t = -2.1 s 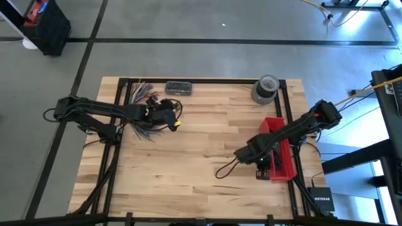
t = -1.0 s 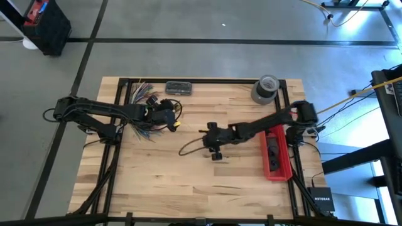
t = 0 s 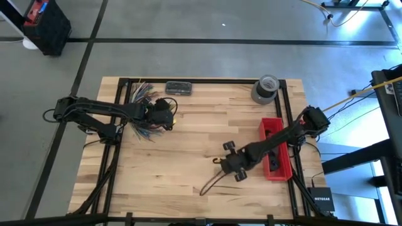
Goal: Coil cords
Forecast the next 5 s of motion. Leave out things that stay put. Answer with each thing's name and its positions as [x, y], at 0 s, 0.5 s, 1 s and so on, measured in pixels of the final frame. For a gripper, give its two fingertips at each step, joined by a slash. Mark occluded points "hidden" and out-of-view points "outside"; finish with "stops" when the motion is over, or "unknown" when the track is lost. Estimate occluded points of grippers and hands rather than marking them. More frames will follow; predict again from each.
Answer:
robot's left gripper: [164, 108]/[164, 108] [168, 109]/[168, 109] [184, 109]/[184, 109] [189, 109]/[189, 109] [189, 109]/[189, 109] [192, 109]/[192, 109] [190, 119]/[190, 119] [185, 121]/[185, 121] [190, 116]/[190, 116] [196, 116]/[196, 116] [197, 115]/[197, 115]
robot's right gripper: [228, 163]/[228, 163] [234, 161]/[233, 156] [205, 136]/[206, 130] [195, 130]/[196, 124] [197, 131]/[197, 125] [196, 128]/[196, 128] [202, 120]/[202, 120] [206, 118]/[206, 117] [201, 124]/[201, 124] [195, 123]/[195, 123] [194, 125]/[194, 123]

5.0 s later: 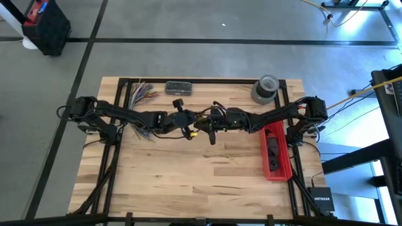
robot's left gripper: [197, 115]/[197, 115] [198, 111]/[198, 111] [196, 110]/[196, 110] [189, 114]/[189, 114] [187, 116]/[187, 116] [188, 116]/[188, 116] [188, 116]/[188, 116] [190, 119]/[190, 119] [187, 117]/[187, 117] [193, 112]/[193, 112] [196, 109]/[196, 109]
robot's right gripper: [194, 125]/[194, 123] [195, 130]/[195, 124] [195, 134]/[196, 128] [228, 130]/[228, 124] [211, 132]/[212, 126] [210, 138]/[210, 133] [213, 134]/[213, 133] [223, 115]/[223, 115] [224, 109]/[224, 109] [205, 119]/[205, 119] [192, 128]/[192, 128]

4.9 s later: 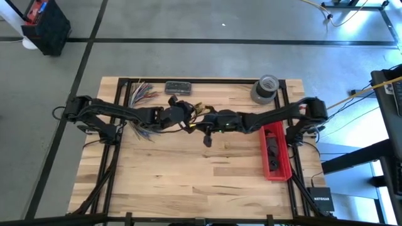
robot's left gripper: [196, 109]/[196, 109] [197, 113]/[197, 113] [188, 122]/[188, 122] [186, 122]/[186, 122] [186, 122]/[186, 122] [186, 122]/[186, 122] [186, 122]/[186, 122] [186, 122]/[186, 122] [186, 122]/[186, 122] [189, 116]/[189, 116] [197, 119]/[197, 119]
robot's right gripper: [193, 127]/[193, 127] [202, 126]/[202, 126] [208, 118]/[208, 118] [216, 133]/[217, 127] [210, 141]/[210, 135] [208, 140]/[208, 140] [206, 144]/[207, 138] [209, 138]/[209, 137] [218, 120]/[218, 119] [208, 120]/[208, 120] [200, 123]/[200, 122]

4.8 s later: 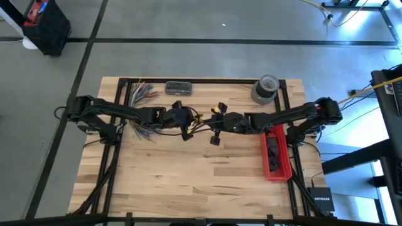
robot's left gripper: [195, 120]/[195, 120] [199, 113]/[199, 113] [202, 113]/[202, 113] [194, 116]/[194, 116] [194, 123]/[194, 123] [199, 117]/[199, 117] [202, 115]/[202, 115] [206, 115]/[206, 115] [202, 118]/[202, 118] stops
robot's right gripper: [203, 122]/[203, 121] [197, 126]/[197, 126] [200, 130]/[200, 130] [212, 124]/[213, 124] [219, 114]/[219, 114] [204, 123]/[205, 123] [197, 121]/[197, 121] [198, 122]/[198, 121] [210, 120]/[211, 118] [225, 128]/[227, 121] [221, 133]/[222, 126]

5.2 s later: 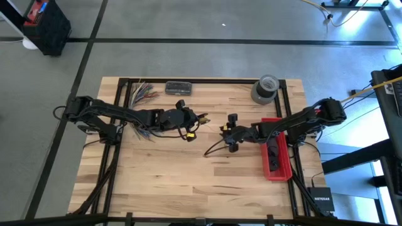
robot's right gripper: [220, 134]/[220, 128] [221, 127]/[221, 126] [221, 114]/[221, 114] [213, 117]/[213, 117] [222, 112]/[222, 112] [205, 119]/[206, 119] [200, 125]/[200, 125] [210, 122]/[210, 122] [219, 132]/[220, 126] [224, 136]/[225, 131] [226, 129]/[226, 128]

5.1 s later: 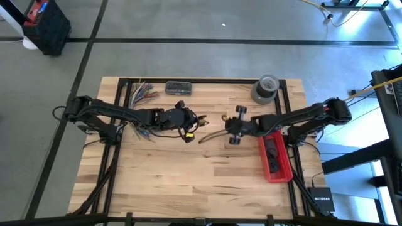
robot's left gripper: [199, 120]/[199, 120] [198, 120]/[198, 120] [199, 116]/[199, 116] [200, 110]/[200, 110] [201, 114]/[201, 114] [203, 113]/[203, 113] [201, 114]/[201, 114] [195, 120]/[195, 120] [192, 124]/[192, 124] stops
robot's right gripper: [227, 123]/[228, 122] [224, 103]/[224, 103] [216, 101]/[216, 101] [204, 107]/[204, 107] [214, 96]/[214, 95] [203, 101]/[203, 100] [209, 95]/[209, 94] [227, 108]/[229, 103] [217, 133]/[218, 127] [214, 140]/[215, 135] [218, 133]/[218, 133]

